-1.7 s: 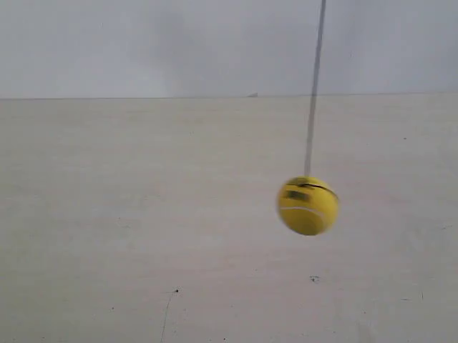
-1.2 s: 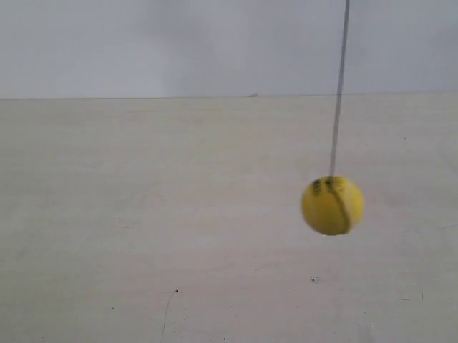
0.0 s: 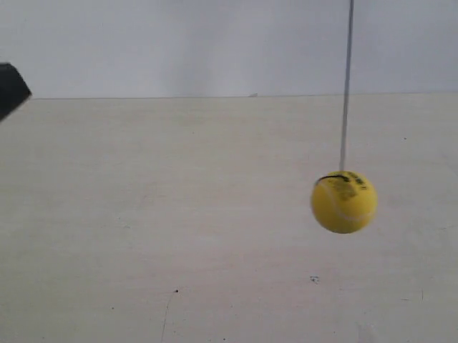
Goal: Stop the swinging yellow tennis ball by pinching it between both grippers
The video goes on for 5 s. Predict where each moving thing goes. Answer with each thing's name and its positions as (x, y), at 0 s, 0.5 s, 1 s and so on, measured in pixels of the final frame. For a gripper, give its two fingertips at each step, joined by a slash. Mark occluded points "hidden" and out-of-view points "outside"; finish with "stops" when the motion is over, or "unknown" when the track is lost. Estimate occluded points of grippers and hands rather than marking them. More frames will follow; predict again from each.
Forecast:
yellow tennis ball: (343, 202) (324, 218) (269, 216) (221, 193) (271, 190) (289, 193) (264, 197) (248, 224) (257, 214) (266, 202) (253, 216)
robot's left gripper: (16, 77)/(18, 78) (105, 148)/(106, 150) (155, 198)/(156, 200) (161, 213)/(162, 216) (183, 226)/(184, 230) (183, 226)/(184, 230) (183, 226)/(184, 230) (192, 222)/(193, 225) (223, 227)/(223, 232) (222, 220)/(223, 224) (222, 220)/(223, 224)
robot's right gripper: outside (343, 162)/(343, 162) (318, 181)/(318, 181) (280, 220)/(280, 220) (276, 221)/(276, 221) (278, 221)/(278, 221) (282, 220)/(282, 220) (279, 215)/(279, 215) (278, 214)/(278, 214) (280, 217)/(280, 217) (286, 214)/(286, 214)

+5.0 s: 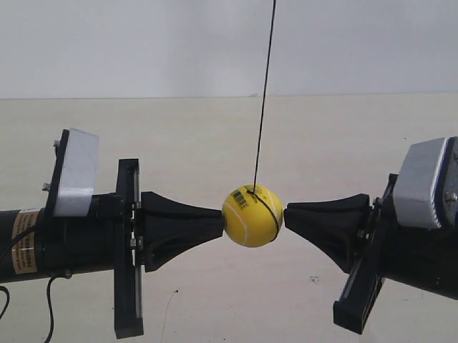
yellow tennis ball: (253, 216) (252, 217) (252, 218) (252, 218) (252, 218) (265, 227) (277, 238) (266, 233) (278, 238) (267, 230) (274, 232)
robot's left gripper: (222, 220)/(223, 224) (222, 220)/(223, 224) (222, 220)/(223, 224) (222, 220)/(223, 224) (222, 220)/(223, 224) (222, 220)/(223, 224) (155, 147)/(157, 148) (81, 113)/(84, 114) outside outside outside
robot's right gripper: (286, 214)/(286, 214) (285, 212)/(285, 212) (284, 211)/(284, 211) (284, 211)/(284, 211) (284, 211)/(284, 211) (290, 203)/(290, 203) (367, 160)/(367, 160) outside outside outside outside

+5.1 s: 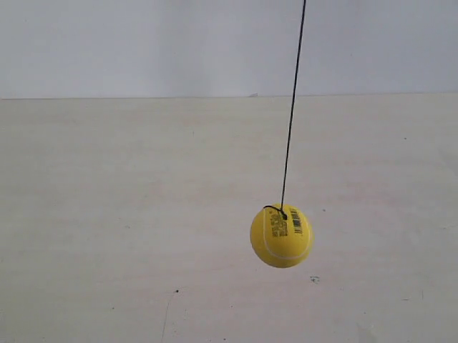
yellow tennis ball: (281, 236) (284, 236) (273, 232) (266, 238) (273, 250) (280, 258) (273, 260) (278, 269) (278, 271) (291, 265) (286, 261)

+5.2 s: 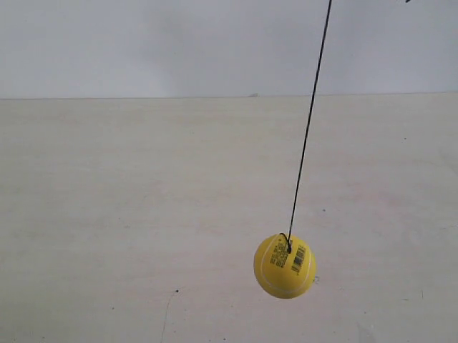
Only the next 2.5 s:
yellow tennis ball: (285, 266) (295, 287) (279, 279) (293, 304) (278, 289) (293, 312)

